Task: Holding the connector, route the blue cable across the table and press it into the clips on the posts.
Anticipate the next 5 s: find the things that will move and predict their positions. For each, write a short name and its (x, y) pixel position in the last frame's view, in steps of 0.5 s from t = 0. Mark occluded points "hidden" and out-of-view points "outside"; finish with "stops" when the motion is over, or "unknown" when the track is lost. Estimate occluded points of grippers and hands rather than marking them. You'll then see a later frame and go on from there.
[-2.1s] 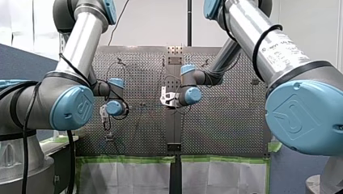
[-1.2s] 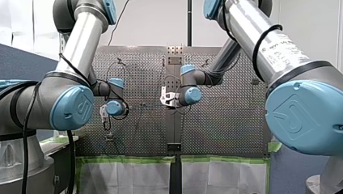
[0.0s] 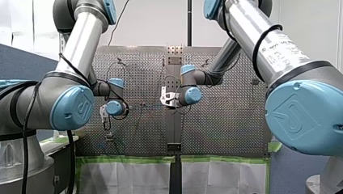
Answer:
robot's left gripper: (126, 109) (126, 109) (126, 109) (126, 109) (126, 112) (126, 119) (126, 119) (126, 119) (131, 116) (129, 107) (129, 94)
robot's right gripper: (169, 105) (169, 105) (169, 105) (169, 105) (169, 105) (169, 105) (167, 112) (168, 125) (168, 121) (169, 104) (169, 100)

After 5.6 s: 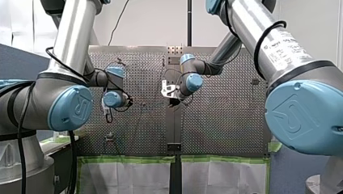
robot's left gripper: (131, 100) (131, 102) (131, 105) (133, 107) (131, 106) (129, 103) (126, 102) (125, 102) (125, 107) (128, 110) (138, 106)
robot's right gripper: (170, 103) (173, 102) (175, 100) (177, 97) (178, 96) (175, 98) (175, 98) (174, 100) (171, 100) stops

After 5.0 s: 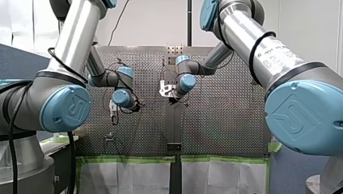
robot's left gripper: (138, 106) (135, 101) (140, 101) (151, 100) (153, 100) (154, 96) (155, 103) (156, 103) (157, 104) (155, 103) (156, 90)
robot's right gripper: (171, 101) (171, 101) (172, 101) (172, 101) (174, 102) (175, 102) (175, 102) (175, 102) (174, 102) (175, 102) (174, 89)

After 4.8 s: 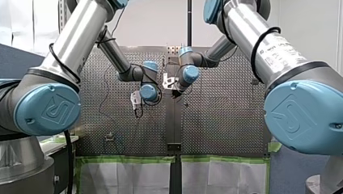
blue cable with connector: (128, 100) (128, 95) (129, 94) (130, 93) (131, 92) (131, 91) (132, 92) (134, 94) (135, 96) stops
robot's left gripper: (156, 96) (155, 81) (154, 76) (150, 73) (149, 66) (153, 64) (151, 61) (151, 62) (149, 60) (149, 66) (147, 66)
robot's right gripper: (174, 95) (175, 81) (175, 75) (175, 68) (176, 63) (178, 59) (178, 59) (181, 60) (183, 66) (186, 60) (190, 60)

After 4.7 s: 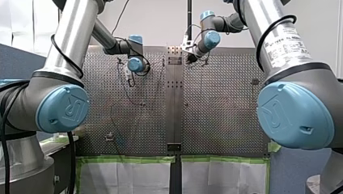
robot's left gripper: (148, 66) (148, 67) (148, 68) (151, 64) (153, 57) (156, 61) (164, 52) (170, 51) (174, 54) (175, 58) (176, 59)

